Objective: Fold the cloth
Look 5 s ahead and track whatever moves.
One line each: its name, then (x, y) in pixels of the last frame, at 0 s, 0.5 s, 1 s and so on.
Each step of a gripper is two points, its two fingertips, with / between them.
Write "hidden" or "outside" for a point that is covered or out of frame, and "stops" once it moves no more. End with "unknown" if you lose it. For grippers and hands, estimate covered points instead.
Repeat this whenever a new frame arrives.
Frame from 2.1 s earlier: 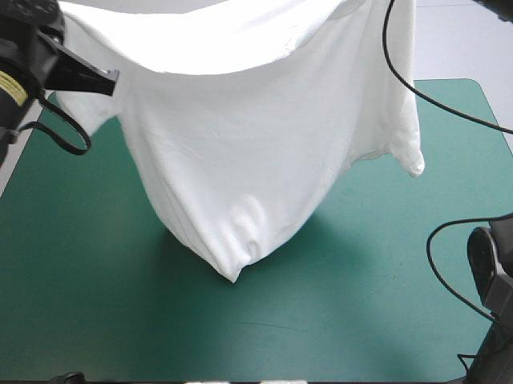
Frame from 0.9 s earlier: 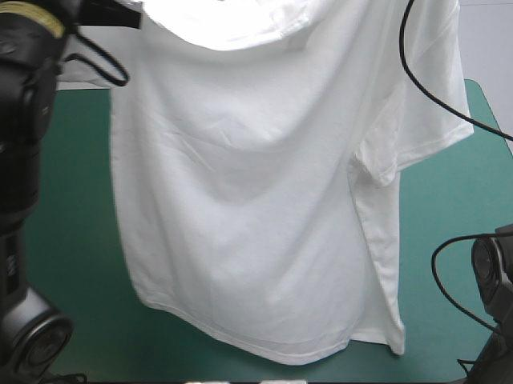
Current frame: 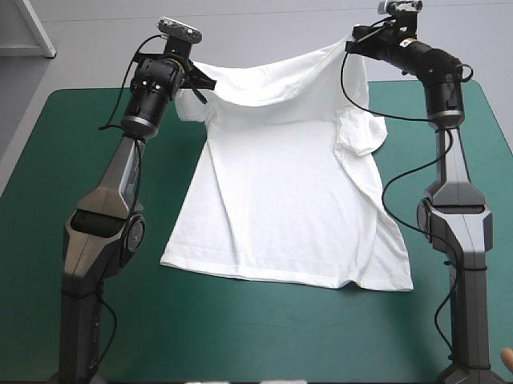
white T-shirt: (287, 176) (287, 190) stops
left gripper: (188, 70)/(192, 71) (186, 96)/(214, 99) (172, 72)/(206, 73) (179, 103)/(211, 108) (166, 212)/(192, 219) (166, 241)/(187, 250) (170, 252)/(186, 261) (183, 253)/(187, 257) (181, 242)/(185, 246) (178, 231)/(181, 234) (176, 225)/(180, 228)
right gripper: (352, 35)/(354, 33) (340, 76)/(337, 62) (355, 52)/(350, 34) (369, 37)/(361, 13) (360, 153)/(357, 133) (384, 228)/(380, 206) (406, 276)/(401, 251) (406, 275)/(400, 249) (398, 275)/(394, 251) (389, 276)/(387, 253) (379, 274)/(380, 262)

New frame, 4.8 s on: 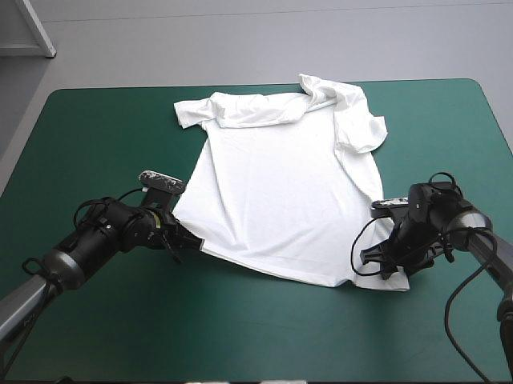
white T-shirt: (288, 187) (287, 185) (282, 164) (262, 112) (262, 103) (262, 146) (261, 113) (267, 37) (268, 97) (266, 164) (265, 211)
left gripper: (176, 225)/(180, 228) (176, 222)/(180, 226) (174, 176)/(177, 179) (119, 52)/(124, 54) outside outside outside outside (157, 136)/(160, 139) (136, 217)/(139, 220) (110, 314)/(117, 318)
right gripper: (384, 277)/(383, 254) (375, 269)/(376, 266) (366, 215)/(369, 212) (405, 63)/(409, 59) outside outside outside outside (365, 150)/(367, 147) (381, 217)/(384, 214) (401, 300)/(402, 293)

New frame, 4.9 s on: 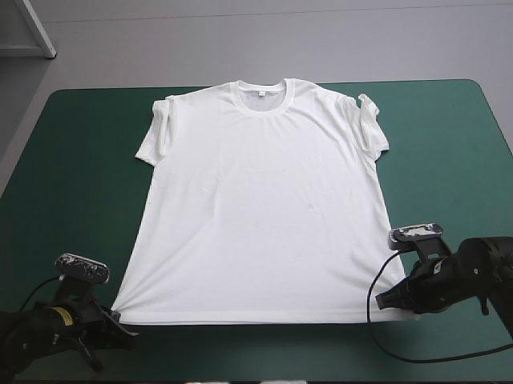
white T-shirt: (265, 210) (265, 221) (265, 221) (265, 221) (265, 221) (265, 221) (265, 221) (265, 221) (264, 221) (264, 219) (262, 205)
left gripper: (111, 314)/(115, 317) (102, 311)/(129, 320) (88, 242)/(124, 243) (117, 189)/(142, 192) (142, 149)/(156, 153) (149, 156)/(159, 159) (156, 162)/(161, 164) (159, 163)/(162, 165) (159, 163)/(163, 165) (156, 157)/(160, 159) (140, 125)/(143, 127)
right gripper: (402, 298)/(404, 294) (399, 311)/(389, 282) (397, 294)/(387, 265) (403, 297)/(393, 268) (405, 290)/(396, 261) (396, 247)/(390, 222) (386, 205)/(383, 182) (372, 175)/(372, 158) (362, 168)/(363, 157) (361, 160)/(363, 157) (374, 126)/(376, 123)

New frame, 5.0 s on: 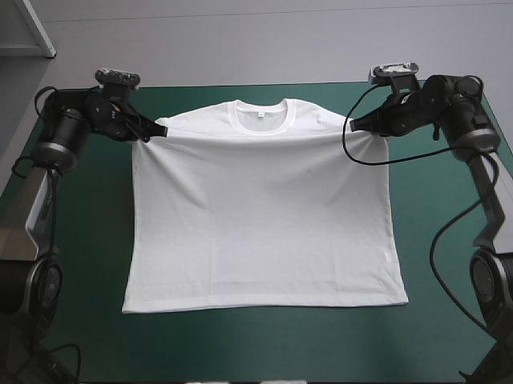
white T-shirt: (263, 210) (253, 137) (255, 104) (253, 72) (263, 127) (274, 171) (273, 221) (273, 230) stops
left gripper: (143, 130)/(146, 132) (95, 51)/(99, 53) (98, 20)/(102, 23) (114, 13)/(118, 16) (133, 100)/(137, 102) (137, 192)/(140, 194) (131, 272)/(135, 274) (128, 221)/(153, 224) (113, 238)/(135, 237) (114, 254)/(131, 250) (122, 264)/(134, 258)
right gripper: (373, 130)/(375, 127) (392, 57)/(395, 54) (387, 19)/(390, 15) (375, 5)/(378, 2) (377, 95)/(379, 92) (391, 202)/(393, 199) (401, 265)/(402, 261) (391, 238)/(386, 214) (388, 239)/(383, 214) (385, 239)/(381, 214) (383, 239)/(379, 213)

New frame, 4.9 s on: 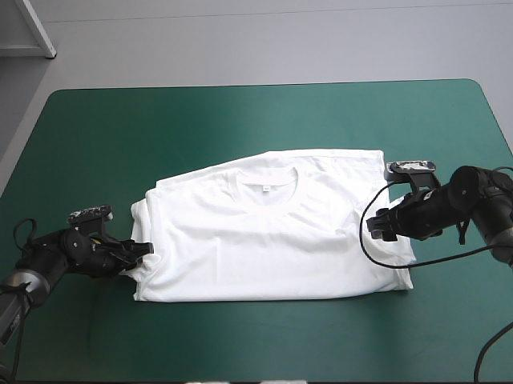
left gripper: (122, 266)/(135, 258) (123, 259)/(131, 256) (124, 252)/(128, 252) (96, 226)/(117, 227) (98, 228)/(123, 229) (117, 244)/(135, 239) (132, 250)/(142, 245) (134, 247)/(137, 248) (126, 245)/(129, 246) (147, 240)/(155, 242) (187, 246)/(208, 248)

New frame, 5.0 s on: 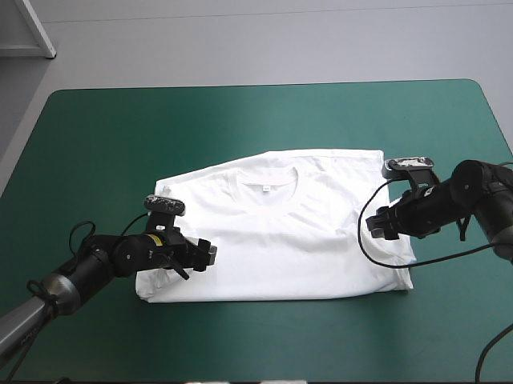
left gripper: (188, 246)/(209, 248) (173, 223)/(195, 227) (163, 210)/(185, 214) (160, 209)/(183, 213) (160, 208)/(182, 212) (159, 208)/(181, 212) (157, 209)/(180, 214) (145, 215)/(167, 220) (143, 259)/(164, 263) (152, 291)/(172, 287) (164, 292)/(171, 292)
right gripper: (383, 238)/(379, 212) (392, 223)/(390, 201) (398, 213)/(397, 197) (402, 207)/(403, 199) (399, 193)/(401, 190) (350, 201)/(351, 197) (331, 215)/(328, 196) (354, 227)/(346, 202) (380, 267)/(370, 238) (388, 289)/(377, 260) (391, 289)/(381, 260)

